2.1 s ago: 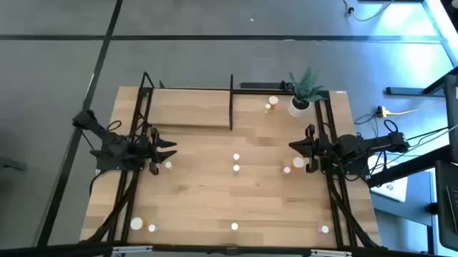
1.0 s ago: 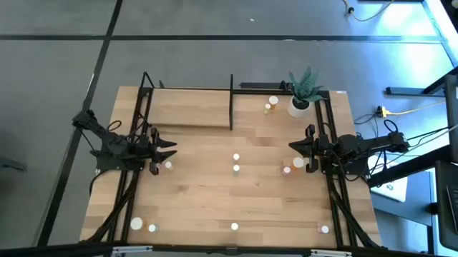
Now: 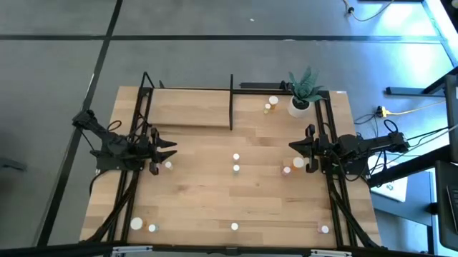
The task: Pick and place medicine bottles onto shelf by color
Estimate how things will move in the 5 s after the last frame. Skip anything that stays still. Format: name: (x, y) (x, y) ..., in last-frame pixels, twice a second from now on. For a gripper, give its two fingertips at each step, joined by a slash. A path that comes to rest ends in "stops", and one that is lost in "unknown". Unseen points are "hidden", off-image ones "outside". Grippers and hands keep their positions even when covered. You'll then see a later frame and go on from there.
robot's left gripper: (177, 145)/(177, 151) (166, 139)/(165, 146) (168, 135)/(168, 143) (167, 143)/(167, 150) (168, 138)/(169, 145) (169, 138)/(170, 145) (170, 146)/(171, 152) (166, 155)/(167, 162) (166, 156)/(167, 163) stops
robot's right gripper: (289, 144)/(289, 144) (289, 144)/(289, 144) (289, 144)/(289, 144) (294, 138)/(294, 137) (287, 132)/(287, 132) (282, 131)/(282, 130) stops

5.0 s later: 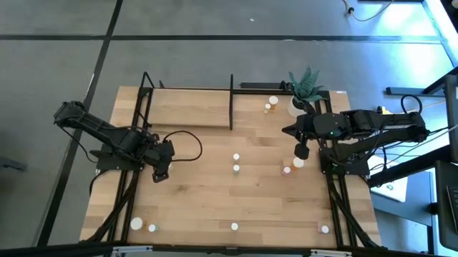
robot's left gripper: (166, 158)/(168, 166) (167, 159)/(170, 168) (167, 160)/(170, 169) (167, 162)/(170, 170) (167, 163)/(169, 170) (167, 164)/(169, 168) (168, 164)/(170, 168) (169, 160)/(171, 164) (163, 137)/(166, 142) (161, 115)/(164, 118) (161, 103)/(165, 106)
robot's right gripper: (282, 131)/(282, 130) (282, 131)/(282, 130) (282, 131)/(282, 130) (282, 131)/(282, 130) (282, 131)/(282, 130) (282, 131)/(282, 130) (282, 131)/(282, 130) (282, 131)/(282, 130) (281, 130)/(281, 129) (275, 134)/(275, 133) (268, 117)/(268, 116)

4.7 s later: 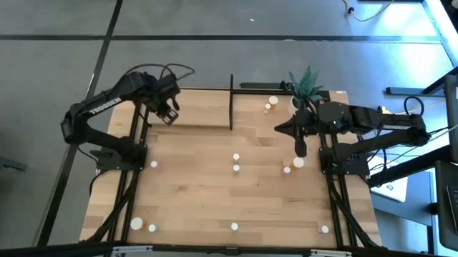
robot's left gripper: (160, 108)/(164, 111) (161, 102)/(165, 105) (160, 100)/(164, 103) (162, 96)/(167, 99) stops
robot's right gripper: (274, 129)/(274, 128) (259, 109)/(259, 109) (234, 97)/(234, 96) (227, 99)/(227, 98) stops

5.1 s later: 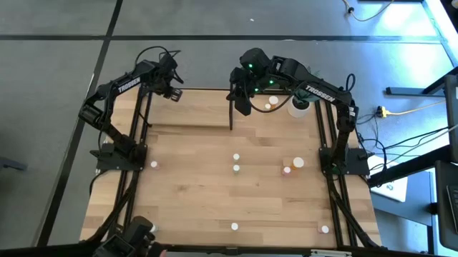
robot's left gripper: (164, 94)/(168, 96) (165, 94)/(168, 97) (162, 93)/(166, 95) (162, 95)/(166, 97) (162, 95)/(167, 97) (161, 94)/(168, 97) (162, 90)/(171, 94) (165, 82)/(173, 88) (167, 106)/(173, 115) (168, 128)/(172, 138) (159, 138)/(163, 148)
robot's right gripper: (227, 99)/(227, 98) (227, 99)/(227, 98) (227, 99)/(227, 98) (227, 99)/(227, 98) (227, 99)/(227, 98) (227, 99)/(227, 98) (227, 99)/(227, 98) (227, 99)/(227, 98) (227, 99)/(227, 98) (229, 123)/(229, 123) (238, 152)/(238, 151)

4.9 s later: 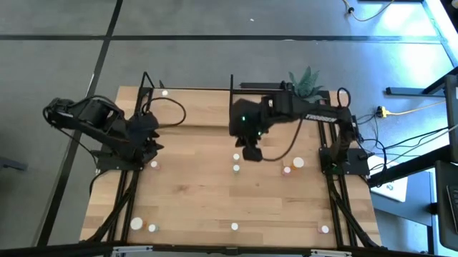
robot's right gripper: (237, 147)/(236, 146) (244, 169)/(244, 169) (251, 180)/(251, 179) (246, 177)/(249, 169) (236, 175)/(243, 166) (228, 170)/(239, 167) stops

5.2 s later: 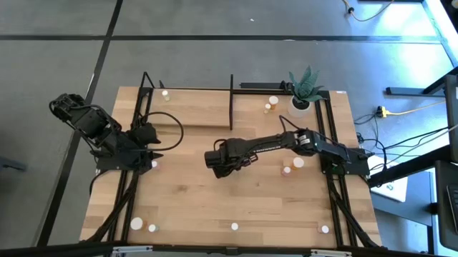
robot's left gripper: (161, 143)/(163, 155) (161, 144)/(163, 156) (160, 145)/(162, 157) (160, 145)/(162, 157) (160, 145)/(162, 157) (161, 145)/(162, 157) (161, 145)/(163, 157) (162, 144)/(165, 156) (166, 143)/(169, 155) (169, 145)/(173, 157) (169, 145)/(173, 157)
robot's right gripper: (232, 169)/(242, 165) (232, 170)/(241, 166) (233, 169)/(240, 167) (233, 170)/(238, 167) (227, 174)/(232, 171) (229, 170)/(232, 166) (225, 150)/(228, 145) (226, 132)/(227, 126) (221, 137)/(221, 132) (222, 143)/(222, 138) (221, 144)/(222, 139)

